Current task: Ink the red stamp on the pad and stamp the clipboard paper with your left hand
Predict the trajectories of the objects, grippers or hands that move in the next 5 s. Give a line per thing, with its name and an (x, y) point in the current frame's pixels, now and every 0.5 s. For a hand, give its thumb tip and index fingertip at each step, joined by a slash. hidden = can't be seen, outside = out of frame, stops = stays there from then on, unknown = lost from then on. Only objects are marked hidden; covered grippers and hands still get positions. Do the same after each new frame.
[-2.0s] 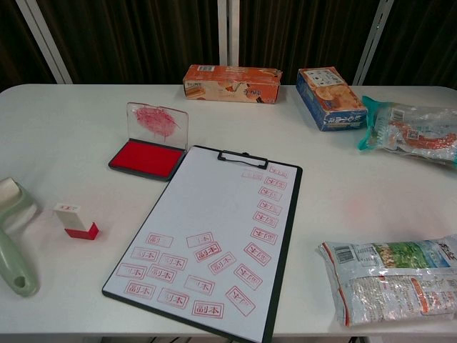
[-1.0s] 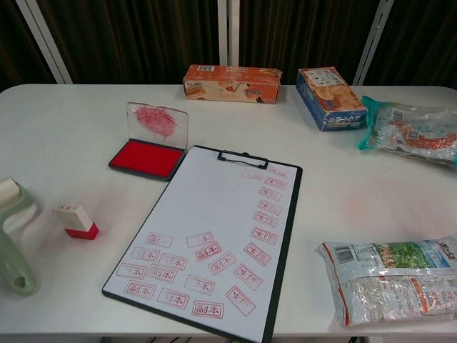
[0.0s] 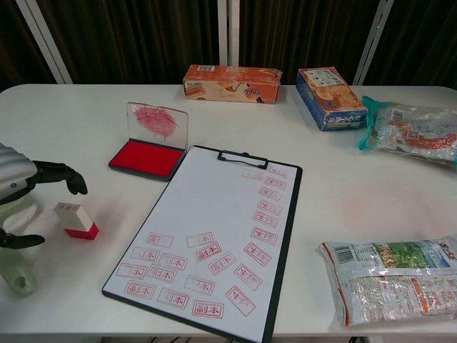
white and red stamp: (76, 222) (76, 222) (76, 222) (77, 220) (84, 209) (127, 160) (154, 139) (151, 140) (151, 142) (152, 136) (134, 145)
left robot hand: (43, 239)/(84, 192) (57, 231)/(84, 200) (65, 224)/(84, 205) (68, 222)/(79, 208) (76, 209)/(82, 196) (120, 159)/(126, 146) (150, 137)/(155, 125) (148, 138)/(152, 127) (149, 142)/(153, 130) (150, 136)/(153, 123) (129, 145)/(134, 131)

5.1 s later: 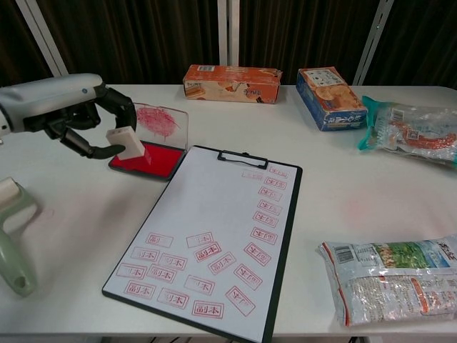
white and red stamp: (129, 147) (140, 208) (163, 216) (169, 215) (169, 217) (169, 219) (168, 220) (167, 221) (161, 193) (125, 181) (91, 196)
left robot hand: (124, 148)/(129, 133) (133, 210)/(141, 195) (157, 218)/(166, 203) (164, 218)/(174, 203) (164, 220)/(174, 206) (164, 223)/(174, 208) (163, 225)/(174, 210) (162, 228)/(174, 212) (156, 199)/(167, 186) (121, 186)/(131, 171) (86, 201)/(96, 188)

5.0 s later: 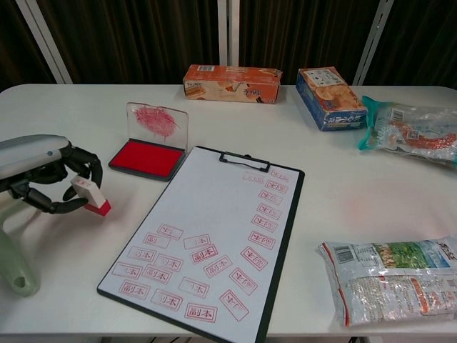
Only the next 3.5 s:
white and red stamp: (91, 196) (86, 203) (87, 207) (86, 207) (88, 208) (99, 212) stops
left robot hand: (86, 201)/(96, 188) (82, 208)/(91, 195) (82, 212)/(91, 199) (82, 212)/(90, 200) (80, 212)/(91, 200) (71, 195)/(86, 177) (39, 129)/(57, 96) outside

